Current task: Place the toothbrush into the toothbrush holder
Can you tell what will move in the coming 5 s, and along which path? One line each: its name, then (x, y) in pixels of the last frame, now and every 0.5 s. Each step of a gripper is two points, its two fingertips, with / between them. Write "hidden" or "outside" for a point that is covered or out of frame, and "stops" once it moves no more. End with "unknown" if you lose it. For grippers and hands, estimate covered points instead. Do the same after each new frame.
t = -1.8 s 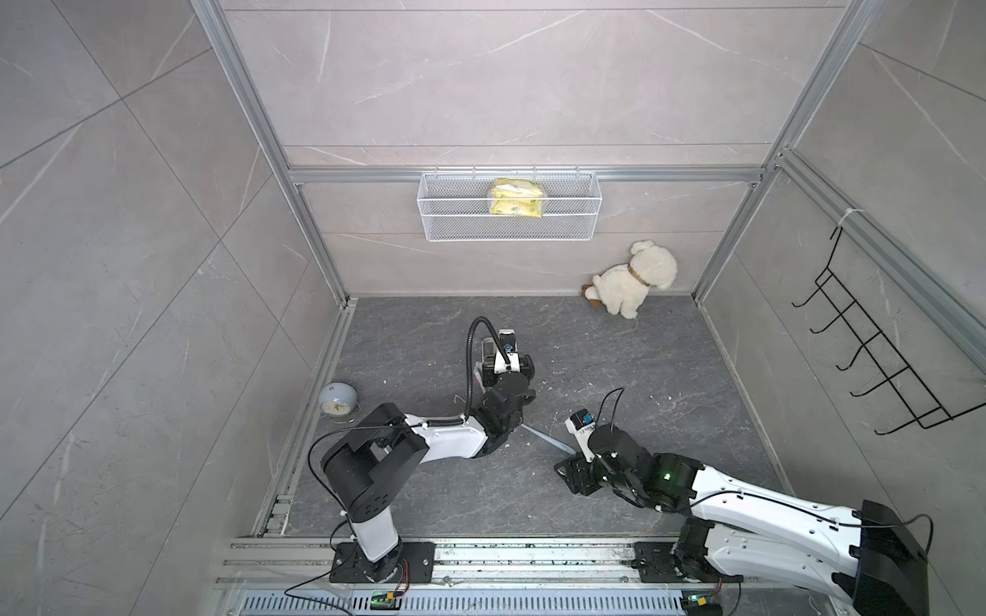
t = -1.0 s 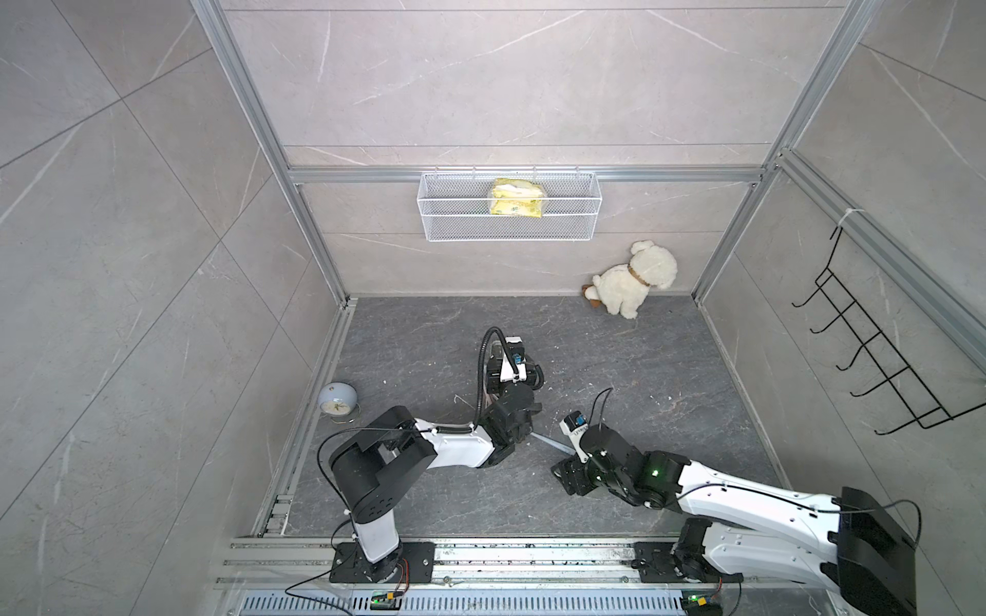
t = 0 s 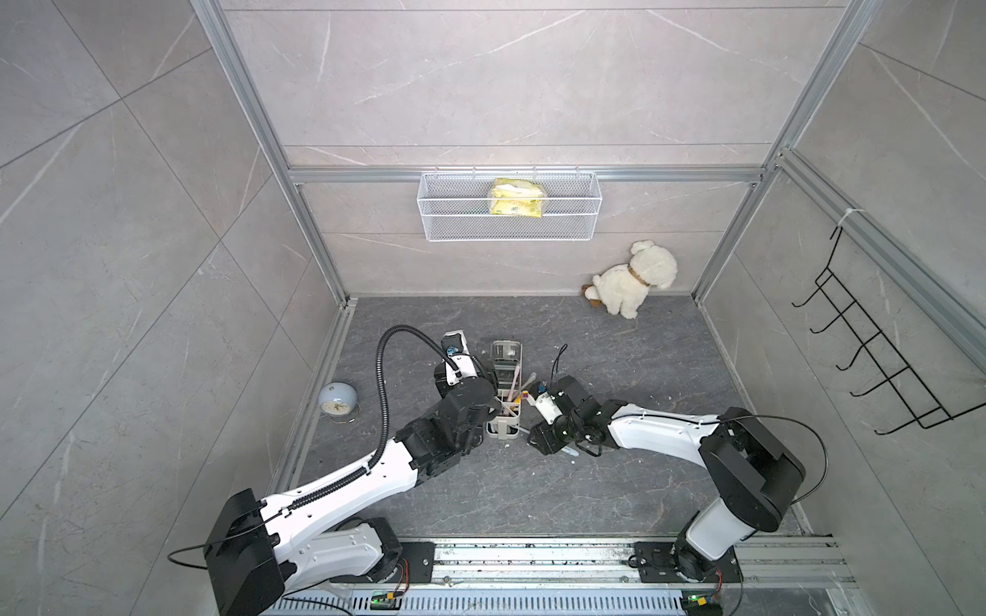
pale blue toothbrush: (545, 439) (540, 455) (534, 471) (542, 476) (552, 477) (561, 473) (562, 459) (564, 456) (562, 452) stops
robot's left gripper: (453, 353)/(482, 348) (437, 358)/(464, 351) (446, 363)/(472, 356) (451, 367)/(477, 359) (453, 372)/(479, 364) (482, 375)/(513, 367) (511, 390)/(543, 379) (533, 392)/(557, 383) (548, 392)/(554, 389) stops
robot's right gripper: (528, 442)/(544, 431) (543, 450)/(547, 448) (552, 460)/(561, 455) (530, 479)/(552, 468) (547, 477)/(552, 476) (559, 477)/(563, 475) (560, 461)/(563, 460) (559, 453)/(563, 452) (555, 447)/(559, 445) stops

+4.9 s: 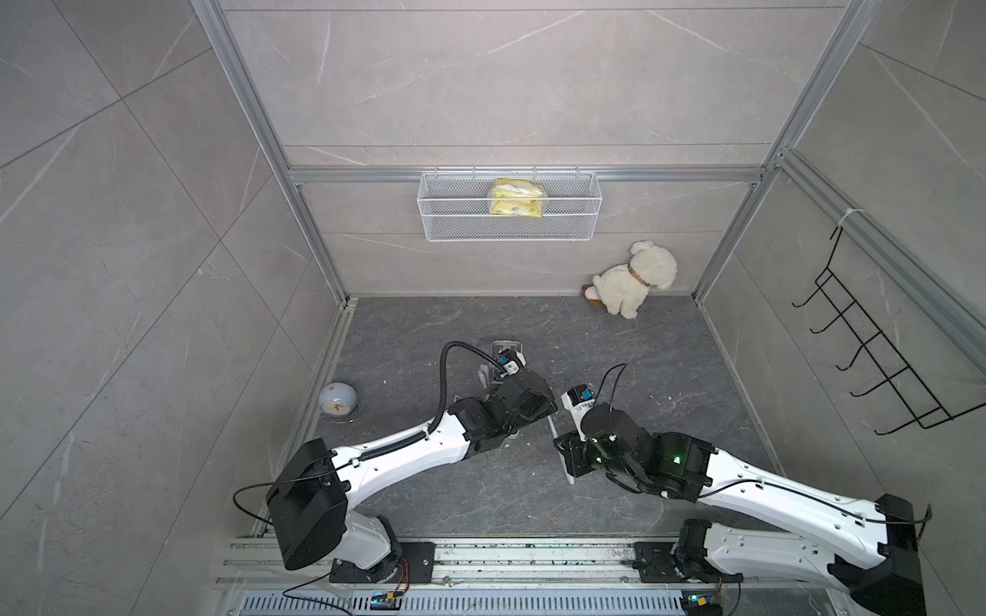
pale blue toothbrush: (561, 445) hidden hidden hidden hidden hidden hidden hidden hidden hidden (495, 393)
robot's left gripper: (549, 394)/(551, 394) (535, 394)/(536, 394) (502, 330)/(504, 330) (508, 318)/(510, 318) (502, 321)/(504, 321) (496, 316)/(498, 316) (497, 331)/(499, 331) (501, 345)/(503, 345) (498, 346)/(511, 347) (477, 347)/(519, 347) (363, 387)/(406, 372)
robot's right gripper: (555, 442)/(559, 440) (546, 439)/(571, 430) (555, 433)/(580, 424) (557, 429)/(582, 421) (559, 431)/(584, 423) (559, 433)/(585, 424) (560, 433)/(585, 425) (560, 436)/(586, 427) (560, 435)/(586, 427) (568, 431)/(598, 422) (621, 395)/(663, 398)

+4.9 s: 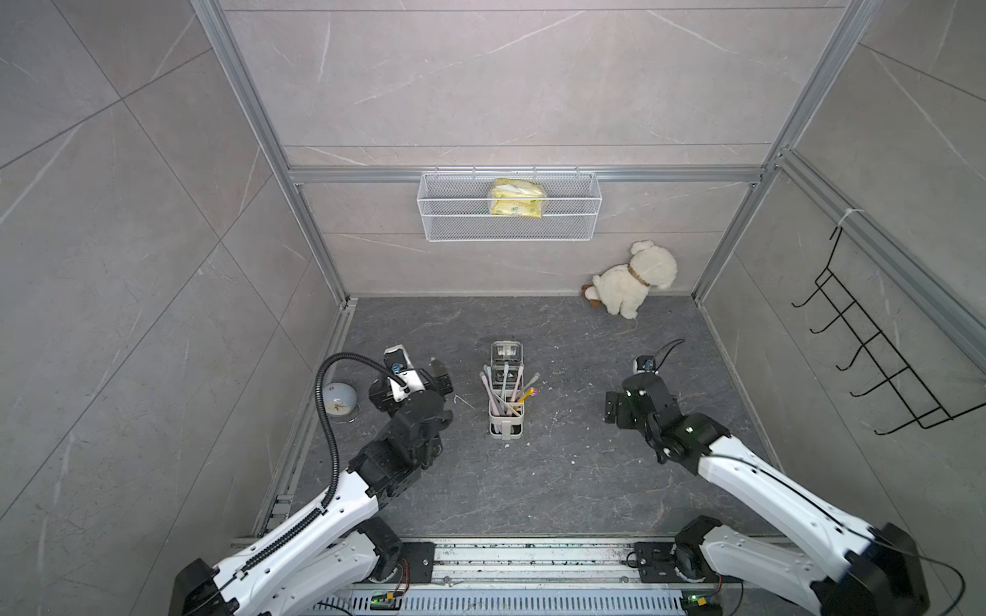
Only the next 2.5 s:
robot's left gripper: (385, 370)/(430, 356) (371, 404)/(408, 400) (379, 387)/(416, 387) stops
robot's right gripper: (610, 399)/(653, 400) (628, 387)/(667, 390) (630, 379)/(670, 384) (624, 379)/(663, 381) stops

